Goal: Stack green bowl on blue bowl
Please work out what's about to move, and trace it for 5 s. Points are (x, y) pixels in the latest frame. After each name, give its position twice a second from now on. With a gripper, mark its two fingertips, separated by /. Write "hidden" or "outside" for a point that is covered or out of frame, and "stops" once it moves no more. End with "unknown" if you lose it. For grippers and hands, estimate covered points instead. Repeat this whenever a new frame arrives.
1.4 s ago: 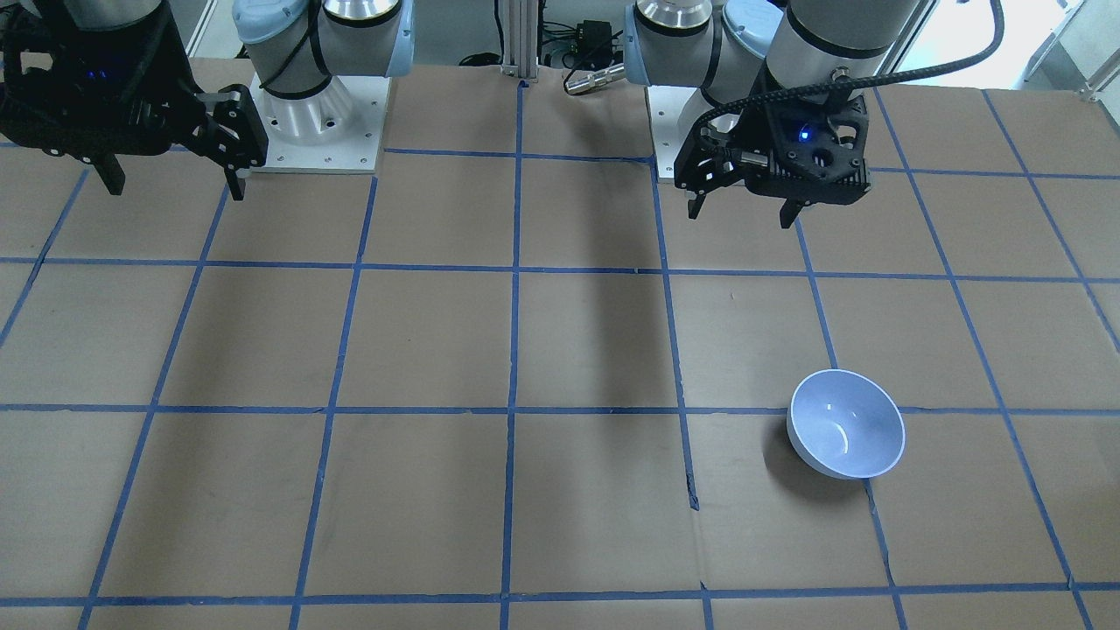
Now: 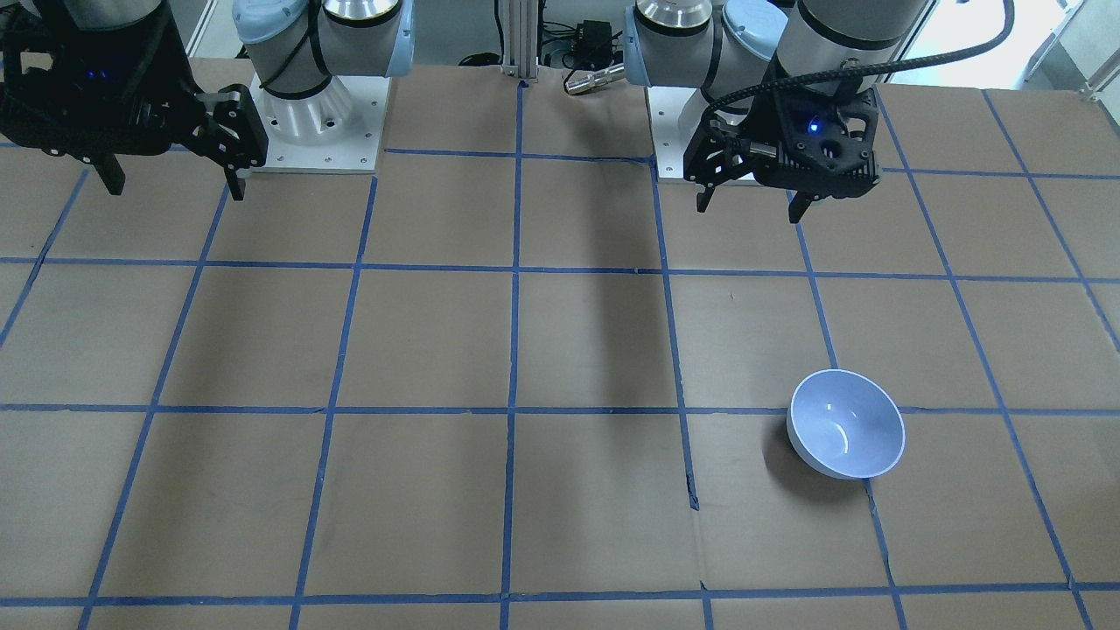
robot's left gripper: (788, 219)/(705, 208) (897, 251)/(817, 232) (1018, 293)/(944, 262) (1099, 351)/(1032, 311) outside/(1099, 350) outside outside outside outside outside outside

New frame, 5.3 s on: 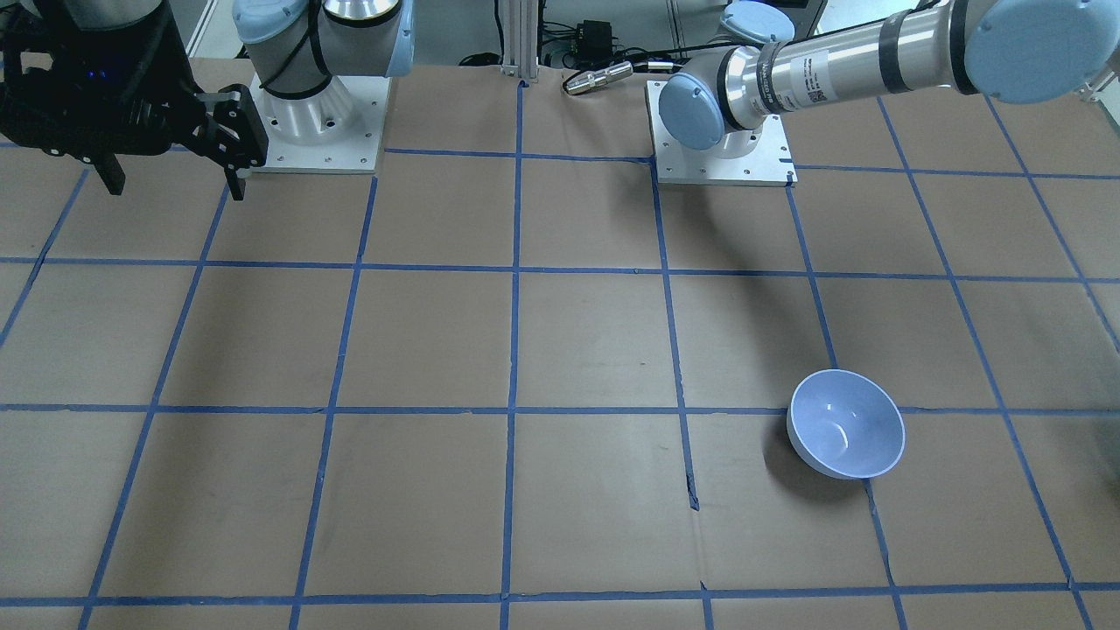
green bowl: hidden hidden hidden hidden hidden hidden (1035, 413) (961, 405) (887, 396) (869, 404) (854, 416)
robot's left gripper: outside outside outside outside outside outside (1002, 357)/(1002, 354) (899, 346)/(899, 344) (861, 352)/(860, 349) (857, 355)/(856, 351) (873, 375)/(854, 324)

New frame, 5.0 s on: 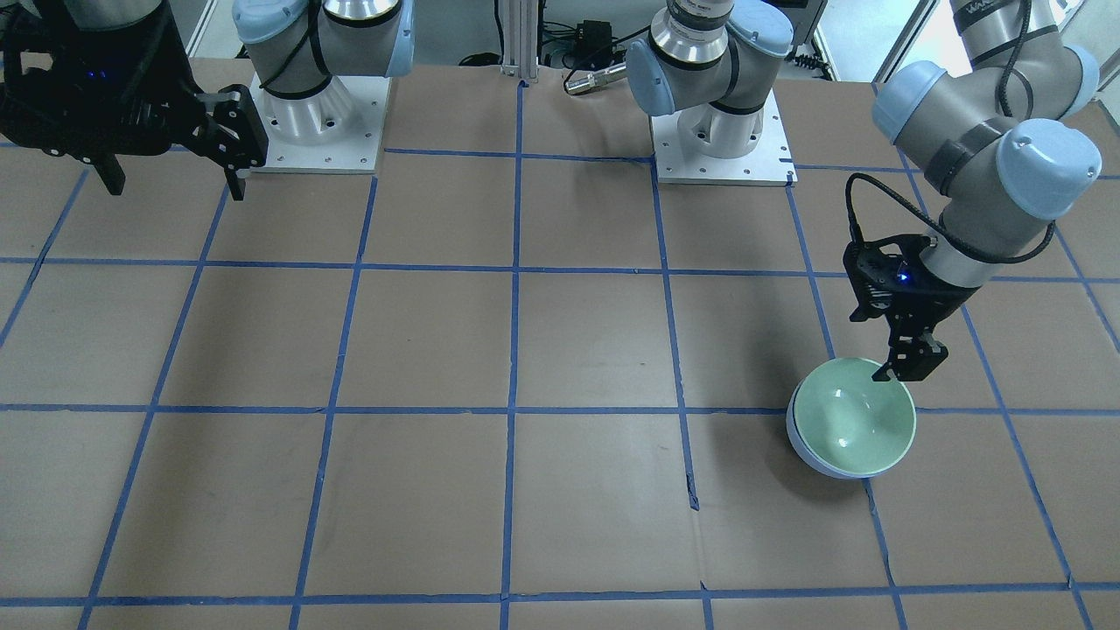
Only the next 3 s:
robot's left gripper: (873, 375)/(854, 324) (856, 352)/(823, 288) (808, 305)/(752, 248) (781, 272)/(706, 236) (777, 223)/(695, 207) (797, 198)/(711, 192) (795, 210)/(710, 208)

